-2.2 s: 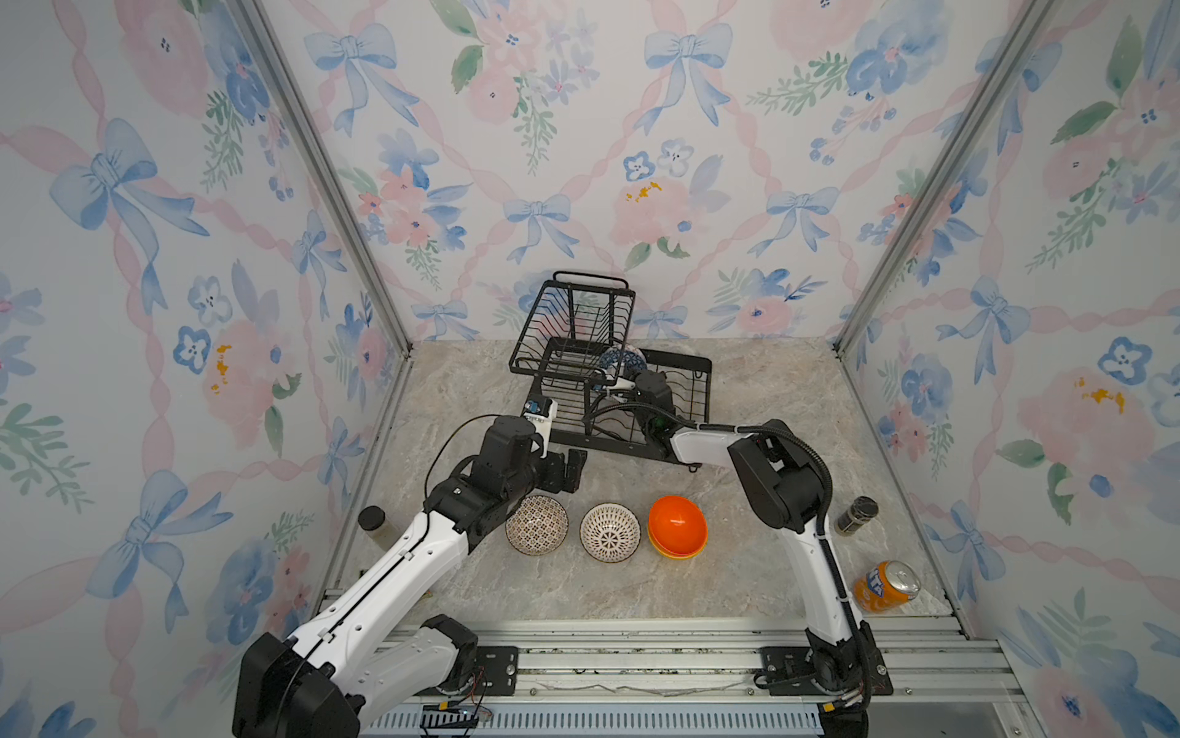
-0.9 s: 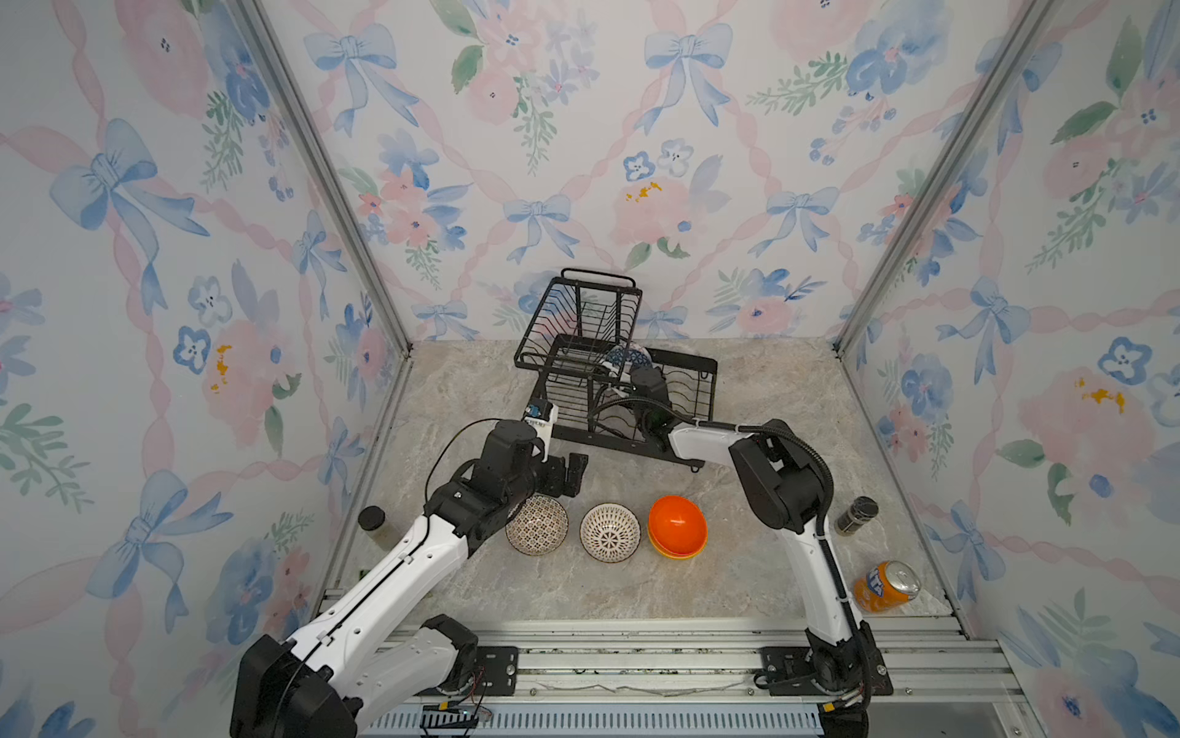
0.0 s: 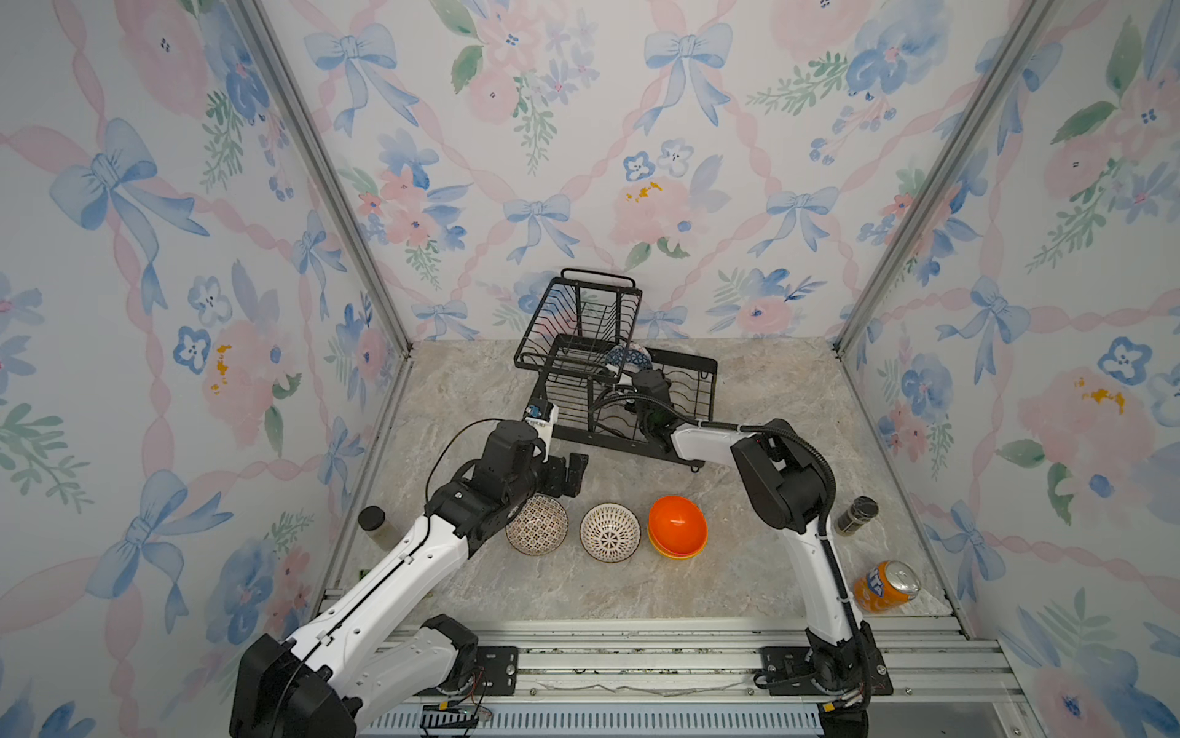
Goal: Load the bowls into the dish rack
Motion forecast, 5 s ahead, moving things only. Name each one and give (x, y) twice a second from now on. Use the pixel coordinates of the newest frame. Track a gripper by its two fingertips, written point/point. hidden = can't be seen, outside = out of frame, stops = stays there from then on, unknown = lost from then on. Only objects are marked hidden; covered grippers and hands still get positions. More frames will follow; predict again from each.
left gripper: (586, 456)/(577, 493) (586, 456)/(577, 493) (584, 458)/(575, 496) (580, 462)/(573, 500) (592, 473)/(585, 510) (629, 487)/(618, 526) (653, 500)/(640, 535) (677, 511)/(664, 542) (677, 511)/(660, 537) stops
right gripper: (618, 384)/(621, 399) (625, 382)/(623, 400) (634, 384)/(631, 406) (649, 390)/(643, 412) (663, 398)/(660, 422) (677, 406)/(682, 435) (686, 413)/(693, 441) stops

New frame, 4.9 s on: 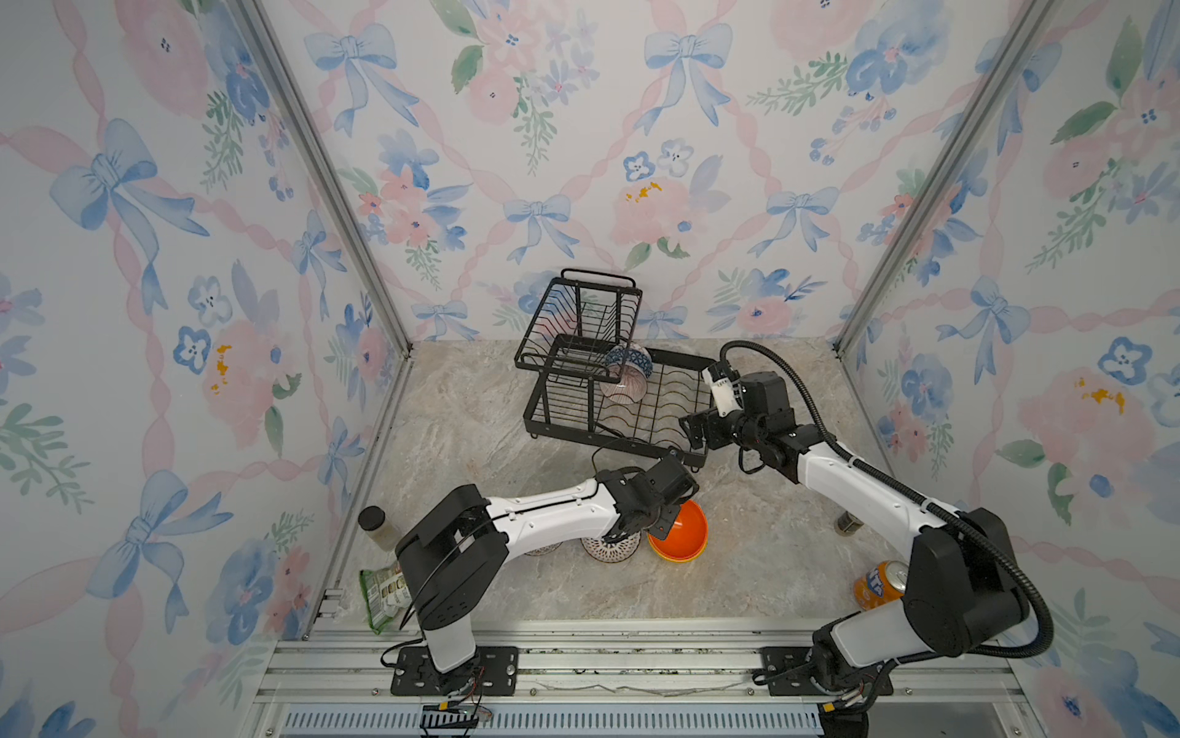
orange bowl: (677, 528) (680, 522) (677, 504) (623, 472) (618, 450) (614, 438) (614, 437) (615, 438) (622, 439) (641, 427) (645, 421)
left gripper: (675, 517)/(658, 535) (677, 511)/(662, 530) (673, 496)/(658, 517) (614, 472)/(603, 494) (606, 455)/(598, 479) (604, 446)/(597, 471) (605, 445)/(597, 470) (606, 444)/(598, 472) (610, 443)/(604, 482) (607, 444)/(602, 480) (598, 446)/(592, 482)
right gripper: (680, 421)/(691, 446) (680, 421)/(691, 446) (688, 413)/(701, 439) (690, 399)/(708, 428) (643, 417)/(666, 445) (619, 427)/(643, 452) (619, 428)/(643, 451) (623, 428)/(644, 450) (631, 428)/(647, 447) (650, 425)/(662, 441) (651, 423)/(661, 437)

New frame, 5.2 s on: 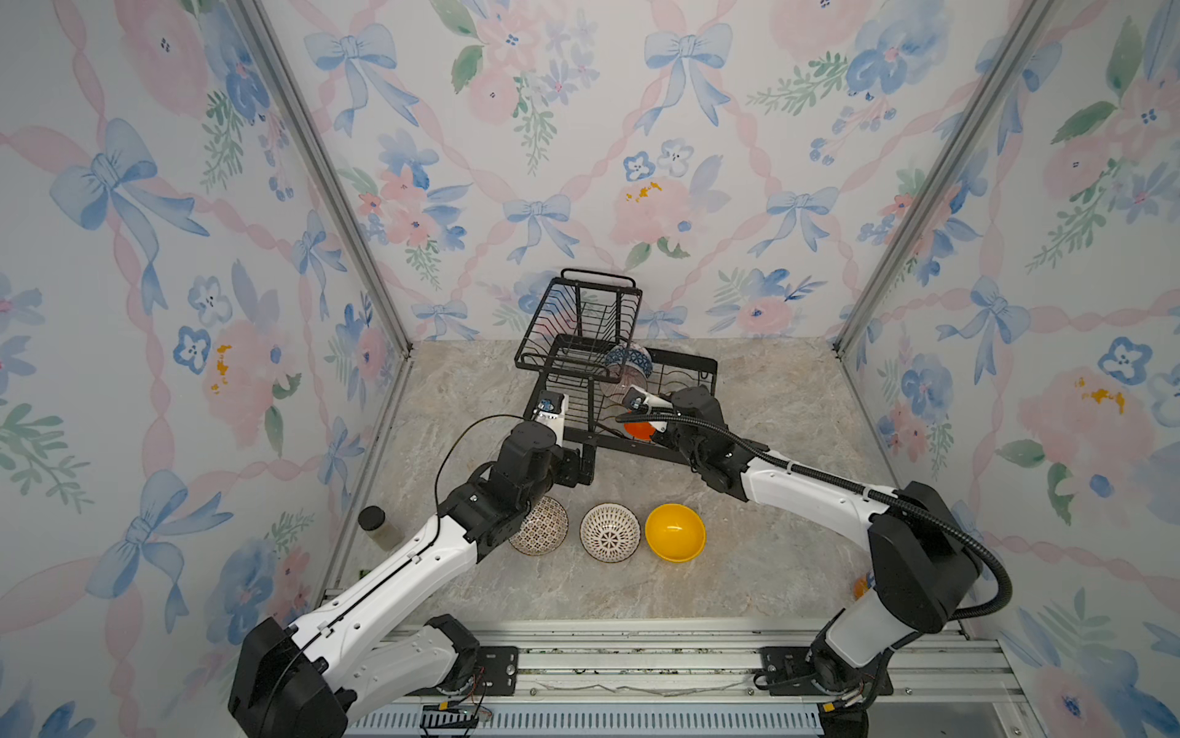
orange bowl: (645, 419) (638, 416) (631, 408) (624, 401) (620, 399) (618, 399) (616, 399) (614, 399) (612, 402) (615, 406) (618, 411)
right gripper: (649, 423)/(658, 435) (640, 420)/(648, 433) (631, 413)/(638, 426) (624, 407)/(632, 420) (620, 404)/(628, 417) (618, 404)/(625, 417) (616, 404)/(623, 417) (614, 404)/(621, 417) (612, 408)/(619, 421) (615, 411)/(622, 424) (619, 415)/(625, 428)

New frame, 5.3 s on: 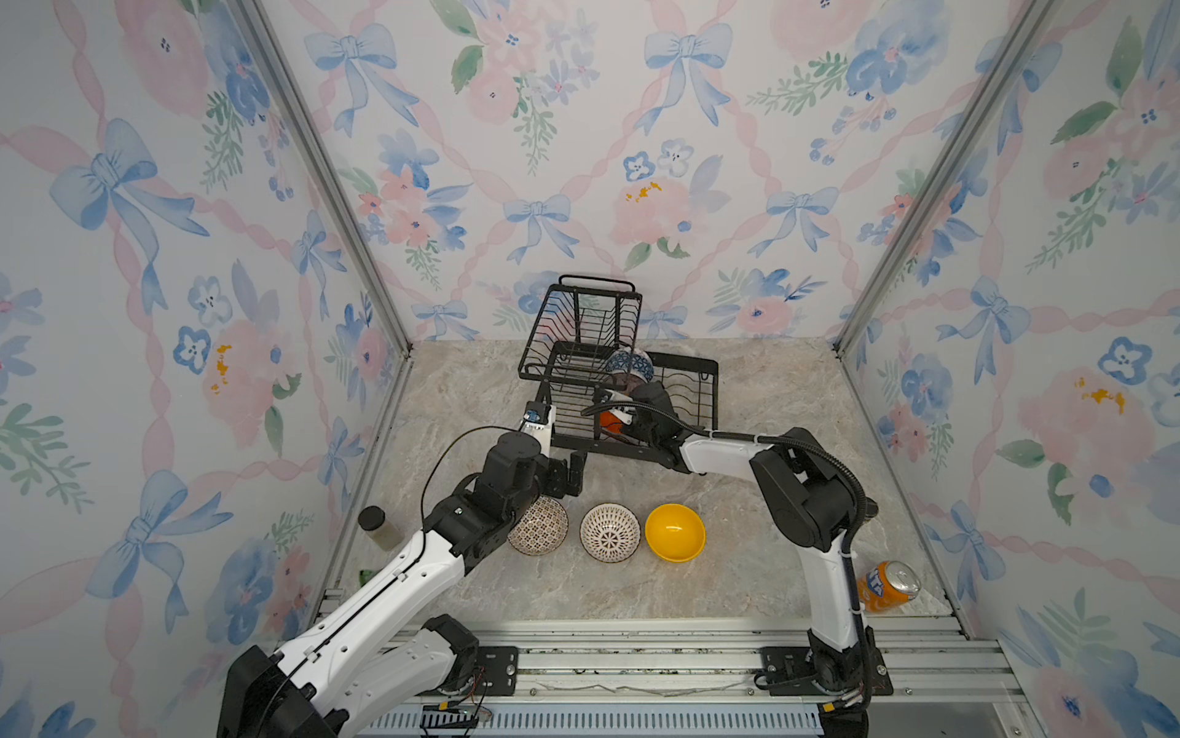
left gripper: (584, 454)/(579, 493) (583, 456)/(579, 495) (582, 459)/(577, 498) (581, 459)/(577, 500) (581, 459)/(577, 500) (580, 460)/(576, 500) (574, 466)/(571, 504) (558, 479)/(558, 516) (545, 493)/(546, 529) (535, 510)/(531, 539) (531, 520)/(523, 545)
right gripper: (621, 417)/(627, 430) (622, 417)/(627, 432) (623, 419)/(627, 436) (625, 419)/(625, 439) (632, 417)/(630, 439) (641, 415)/(638, 440) (656, 417)/(657, 444) (671, 417)/(685, 450) (686, 417)/(701, 449) stops

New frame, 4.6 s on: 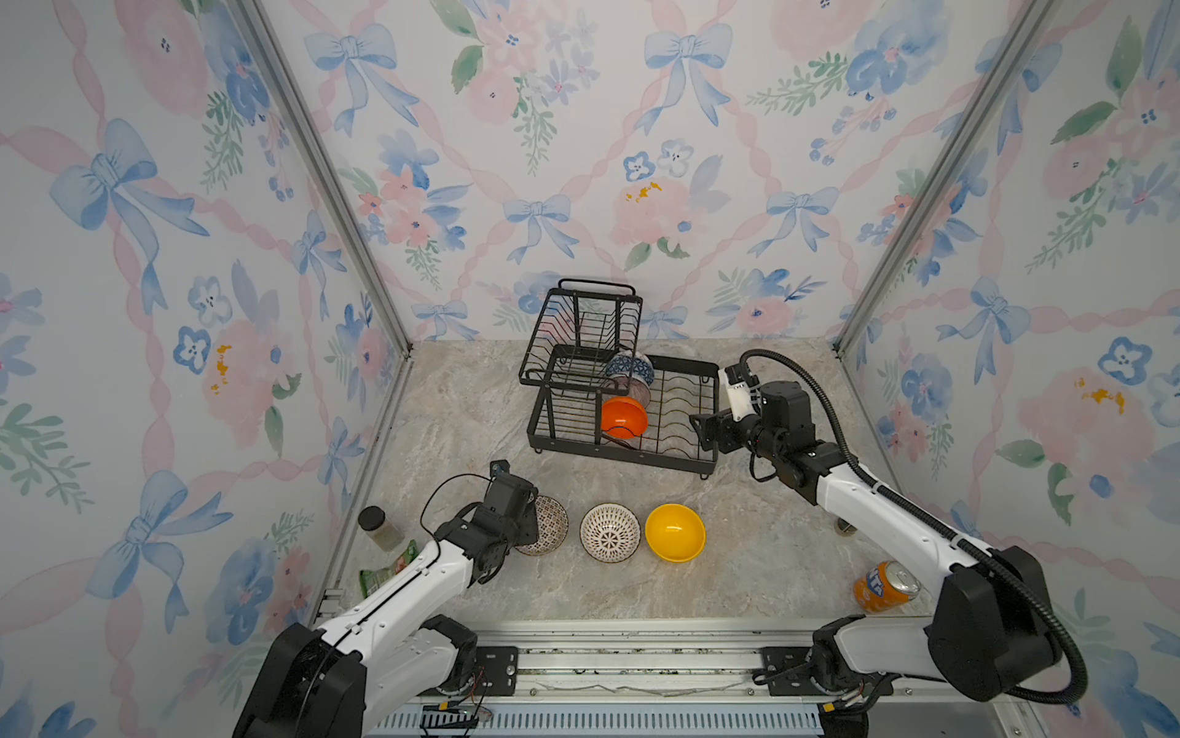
brown lattice-patterned bowl: (537, 524) (540, 524) (548, 520) (548, 521) (548, 522) (555, 505) (573, 478) (597, 460) (611, 451) stops
left gripper: (533, 513)/(527, 541) (531, 522)/(522, 546) (535, 520)/(527, 542) (534, 521)/(526, 544) (533, 522)/(525, 544) (540, 506)/(533, 528) (556, 480)/(550, 502) (580, 462)/(572, 486) (595, 452)/(587, 477) (603, 446)/(594, 473) (605, 446)/(597, 474)
right gripper: (691, 417)/(704, 448) (693, 415)/(706, 445) (690, 417)/(702, 445) (688, 415)/(702, 445) (688, 415)/(702, 445) (681, 413)/(697, 442) (664, 413)/(686, 443) (637, 424)/(667, 453) (616, 436)/(648, 462) stops

